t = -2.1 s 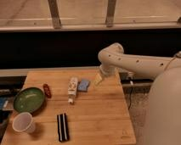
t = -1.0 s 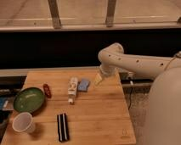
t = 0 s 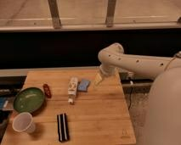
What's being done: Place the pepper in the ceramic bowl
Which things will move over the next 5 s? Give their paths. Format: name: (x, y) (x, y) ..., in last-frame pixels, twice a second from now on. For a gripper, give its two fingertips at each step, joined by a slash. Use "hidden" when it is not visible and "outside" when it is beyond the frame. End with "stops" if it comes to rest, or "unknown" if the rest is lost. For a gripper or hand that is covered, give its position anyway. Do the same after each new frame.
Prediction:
robot's right gripper: (96, 85)/(111, 77) (93, 82)/(107, 73) (78, 78)/(91, 68) (62, 83)/(74, 71) (60, 85)/(72, 72) (61, 84)/(72, 72) (55, 83)/(65, 72) (51, 86)/(60, 76) (47, 88)/(55, 77) (44, 89)/(51, 78) (44, 91)/(52, 79)

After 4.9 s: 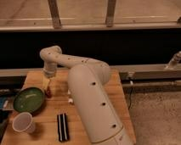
red pepper: (47, 91) (47, 91) (47, 91) (47, 91) (47, 91) (47, 90) (48, 88) (49, 86) stops
green ceramic bowl: (29, 100) (29, 100) (29, 100) (29, 100) (29, 101) (26, 101) stops
robot's right gripper: (44, 90)/(52, 78) (45, 92)/(52, 80) (46, 93)/(54, 81) (47, 94)/(55, 83) (45, 95)/(53, 84) (43, 97)/(51, 85) (46, 94)/(49, 89) (47, 91)/(48, 90) stops

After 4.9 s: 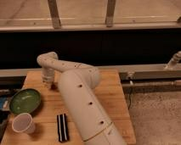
red pepper: (49, 85) (49, 85) (49, 85) (49, 85) (49, 85) (49, 85) (49, 84) (47, 86) (46, 85) (42, 78) (38, 74)
robot's right gripper: (47, 91)/(48, 90) (47, 90)/(48, 90) (47, 90)/(48, 90) (48, 90)/(48, 89) (48, 90)/(48, 89) (48, 90)/(48, 89) (48, 90)/(48, 89) (48, 90)/(48, 89) (47, 88)/(48, 88) (43, 80)/(43, 79) (39, 76)/(39, 75)

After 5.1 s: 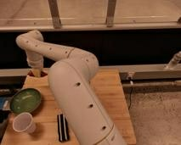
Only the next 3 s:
red pepper: (37, 74) (39, 83) (34, 88) (27, 94) (25, 97) stops
robot's right gripper: (39, 77)/(39, 76) (40, 85)/(40, 84) (35, 91)/(35, 90) (28, 96)/(28, 95) (26, 100)/(27, 98) (26, 104)/(27, 95) (25, 106)/(28, 93)

